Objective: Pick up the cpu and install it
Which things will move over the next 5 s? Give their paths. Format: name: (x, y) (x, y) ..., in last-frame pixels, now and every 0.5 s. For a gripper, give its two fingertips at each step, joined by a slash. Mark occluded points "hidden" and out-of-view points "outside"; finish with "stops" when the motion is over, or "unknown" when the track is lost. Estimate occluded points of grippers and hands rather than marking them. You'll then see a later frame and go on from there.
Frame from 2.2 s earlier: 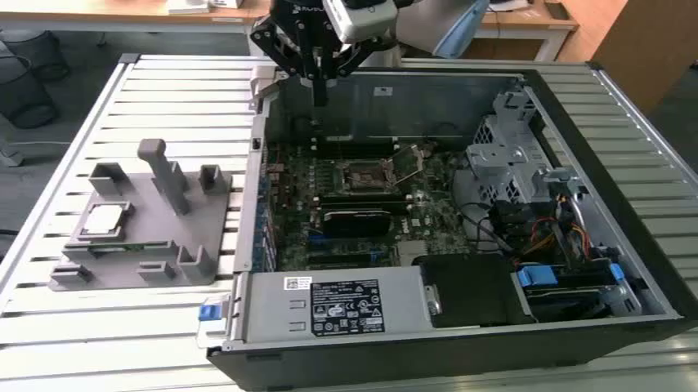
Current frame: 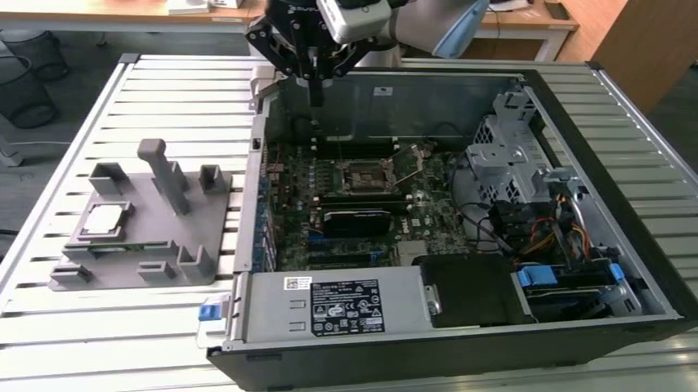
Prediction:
gripper: (317, 110)/(317, 110) (316, 110)/(316, 110) (315, 110)/(314, 110) (313, 110)/(313, 110) (312, 110)/(311, 110) (310, 110)/(309, 110) (308, 111)/(308, 111) (306, 111)/(306, 111) stops

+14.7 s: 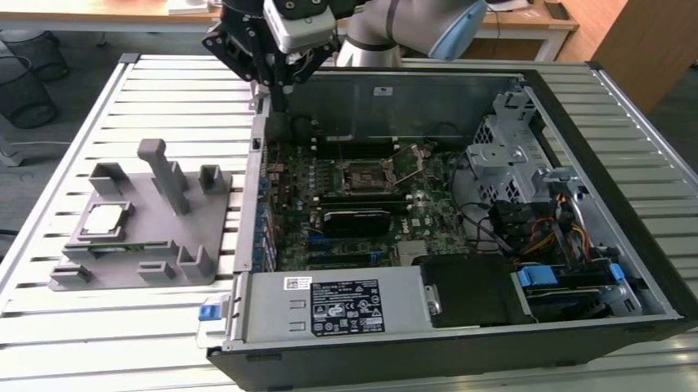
gripper: (281, 115)/(281, 115) (280, 116)/(280, 116) (278, 116)/(278, 116) (275, 116)/(274, 116) (270, 116)/(270, 116) (265, 116)/(265, 116) (261, 116)/(260, 116) (257, 116)/(257, 116) (255, 117)/(254, 117) stops

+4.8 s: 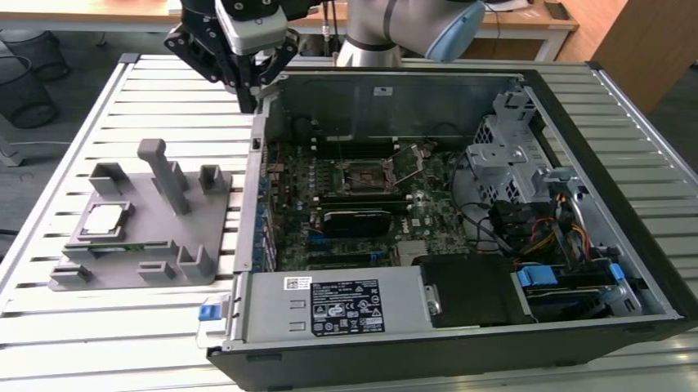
gripper: (251, 117)/(251, 117) (249, 117)/(248, 117) (246, 117)/(246, 117) (244, 117)/(243, 117) (241, 118)/(240, 118) (238, 118)/(238, 118) (236, 118)/(235, 118) (233, 118)/(233, 118) (231, 119)/(230, 119) (228, 119)/(227, 119) (225, 119)/(224, 119)

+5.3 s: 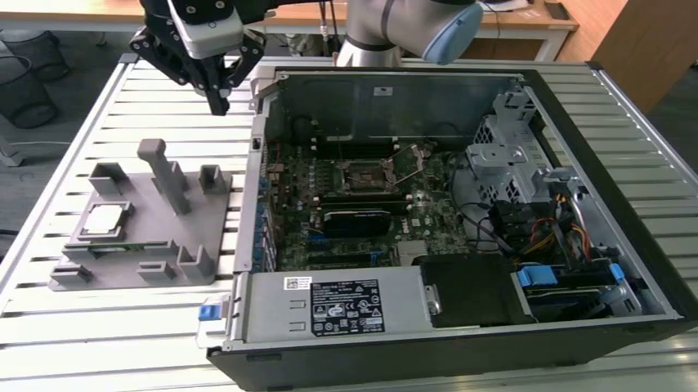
gripper: (223, 119)/(223, 119) (221, 119)/(220, 119) (218, 120)/(217, 120) (213, 120)/(213, 120) (208, 120)/(207, 120) (202, 120)/(201, 120) (196, 121)/(196, 121) (192, 121)/(192, 121) (189, 121)/(188, 121) (184, 122)/(183, 122) (180, 122)/(180, 122)

